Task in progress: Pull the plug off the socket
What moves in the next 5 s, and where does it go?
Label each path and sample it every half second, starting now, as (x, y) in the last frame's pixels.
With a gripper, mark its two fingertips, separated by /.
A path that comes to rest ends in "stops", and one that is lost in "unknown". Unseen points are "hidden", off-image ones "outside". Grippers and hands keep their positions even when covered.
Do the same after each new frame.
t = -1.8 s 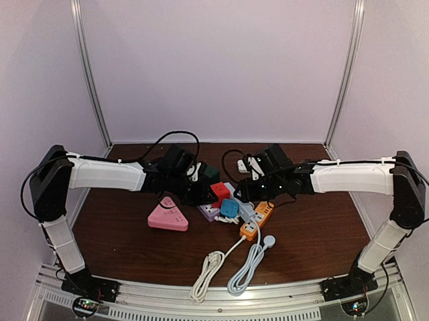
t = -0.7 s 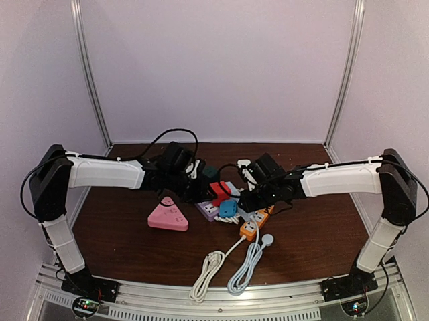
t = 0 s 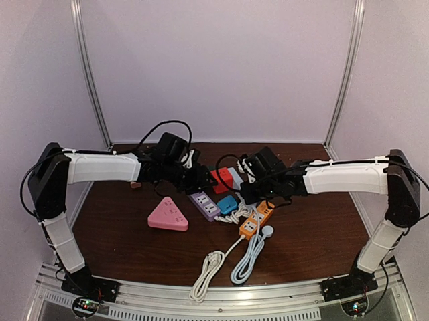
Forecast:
red cube plug adapter: (221, 180) (217, 176) (214, 172) (213, 170) (212, 169) (212, 170) (212, 170) (212, 170) (207, 176) (179, 180) (150, 189)
light blue power strip: (240, 186) (237, 183) (234, 181) (233, 181) (233, 181) (233, 181) (233, 181) (241, 178) (259, 172) (278, 175) (293, 183)
robot's left gripper: (207, 189)/(217, 183) (204, 189)/(219, 175) (208, 183)/(217, 167) (209, 182)/(216, 169) (210, 181)/(216, 168) (209, 181)/(215, 169) (209, 181)/(215, 169) (208, 180)/(214, 168) (205, 185)/(212, 173) (169, 186)/(181, 178) (137, 200)/(150, 193)
robot's right gripper: (241, 193)/(248, 191) (238, 190)/(244, 188) (234, 188)/(241, 187) (232, 187)/(238, 186) (233, 186)/(239, 185) (234, 186)/(241, 185) (234, 185)/(241, 185) (236, 184)/(242, 184) (260, 173)/(267, 174) (281, 179)/(287, 181) (295, 186)/(300, 189)

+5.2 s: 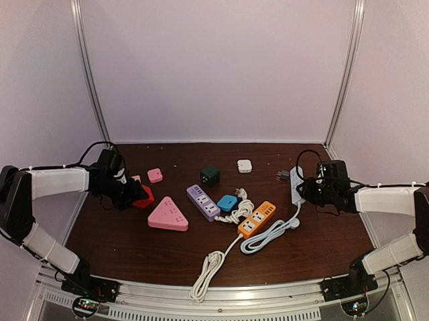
red cube plug adapter: (142, 196) (143, 196) (144, 196) (144, 196) (146, 194) (146, 194) (139, 194) (133, 194) stops
robot's left gripper: (135, 204)/(148, 196) (138, 205)/(149, 196) (138, 204)/(149, 195) (138, 206)/(148, 196) (141, 203)/(150, 194) (141, 204)/(150, 194) (134, 212)/(148, 200) (127, 206)/(144, 194) (112, 178)/(133, 170) (100, 169)/(124, 170) (97, 178)/(119, 180)
robot's right gripper: (297, 188)/(302, 191) (298, 191)/(302, 195) (298, 194)/(303, 198) (297, 196)/(306, 204) (300, 186)/(313, 195) (300, 187)/(313, 196) (300, 184)/(313, 192) (299, 183)/(313, 192) (307, 161)/(327, 170) (320, 162)/(343, 168) (340, 173)/(361, 181)

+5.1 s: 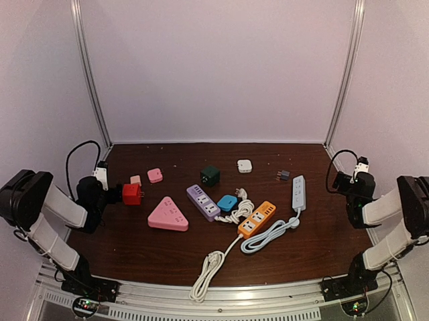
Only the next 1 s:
robot's right gripper: (339, 172)/(360, 179) (328, 170)/(349, 172) (324, 170)/(345, 171)

